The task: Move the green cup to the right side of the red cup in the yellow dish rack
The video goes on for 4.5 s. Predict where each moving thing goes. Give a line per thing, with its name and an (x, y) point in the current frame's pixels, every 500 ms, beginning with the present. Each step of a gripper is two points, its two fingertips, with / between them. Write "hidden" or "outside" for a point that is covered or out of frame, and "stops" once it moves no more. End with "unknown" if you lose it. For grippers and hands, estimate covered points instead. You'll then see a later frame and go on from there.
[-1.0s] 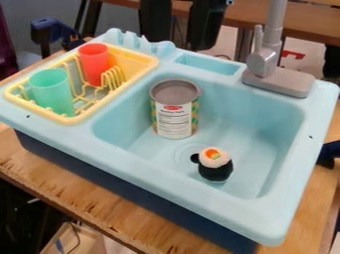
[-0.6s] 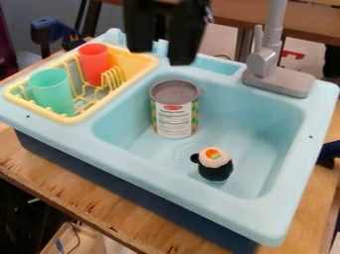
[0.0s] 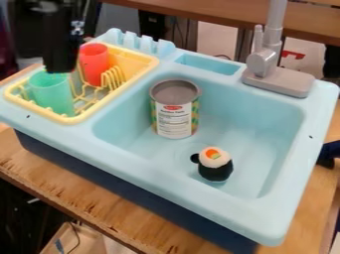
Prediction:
green cup: (52, 94) (52, 94) (52, 94) (56, 94) (62, 94) (73, 82) (89, 63) (105, 43) (114, 51) (120, 62)
black robot gripper: (31, 56)/(59, 70) (32, 56)/(57, 74) (48, 70)/(71, 88) (55, 79)/(74, 96) (61, 81)/(74, 96) (73, 70)/(83, 84) (89, 50)/(98, 64) (105, 29)/(114, 44) (114, 37)/(123, 51) (119, 48)/(128, 62)

